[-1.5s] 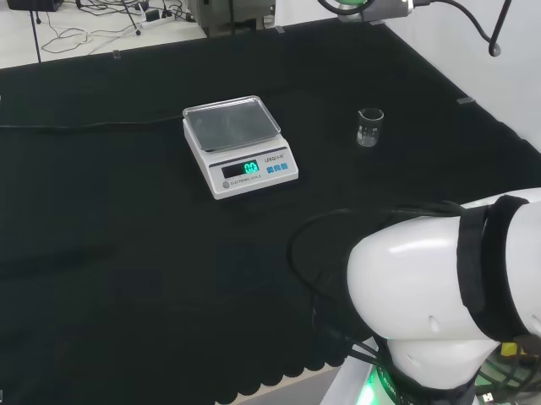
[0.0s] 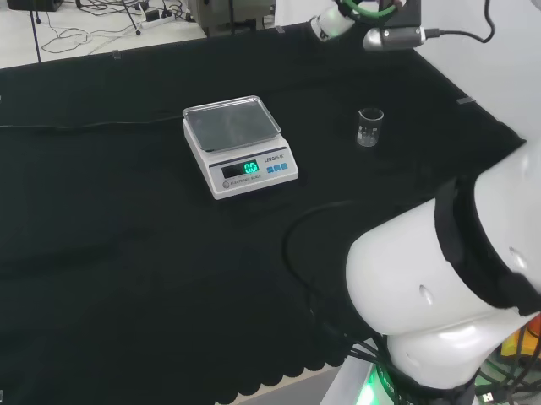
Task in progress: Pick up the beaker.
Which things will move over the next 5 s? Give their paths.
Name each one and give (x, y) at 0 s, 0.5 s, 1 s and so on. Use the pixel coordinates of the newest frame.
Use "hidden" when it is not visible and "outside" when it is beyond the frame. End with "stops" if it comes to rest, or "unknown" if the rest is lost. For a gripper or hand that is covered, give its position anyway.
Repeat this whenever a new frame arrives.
small glass beaker: (369, 127) (369, 127) (369, 127) (369, 127) (369, 127) (369, 127) (369, 127) (369, 127) (369, 127) (369, 127) (367, 117)
robot's hand: (316, 10) (322, 35) (356, 29) (365, 26) (353, 61) (355, 72) (351, 83) (354, 96) (355, 106) (366, 120) (364, 122)

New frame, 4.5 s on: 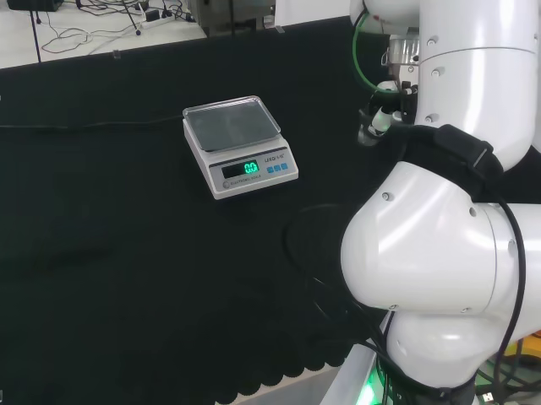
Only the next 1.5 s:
small glass beaker: (369, 127) (367, 117) (364, 106) (362, 97)
robot's hand: (366, 120) (364, 122) (360, 112) (364, 88)

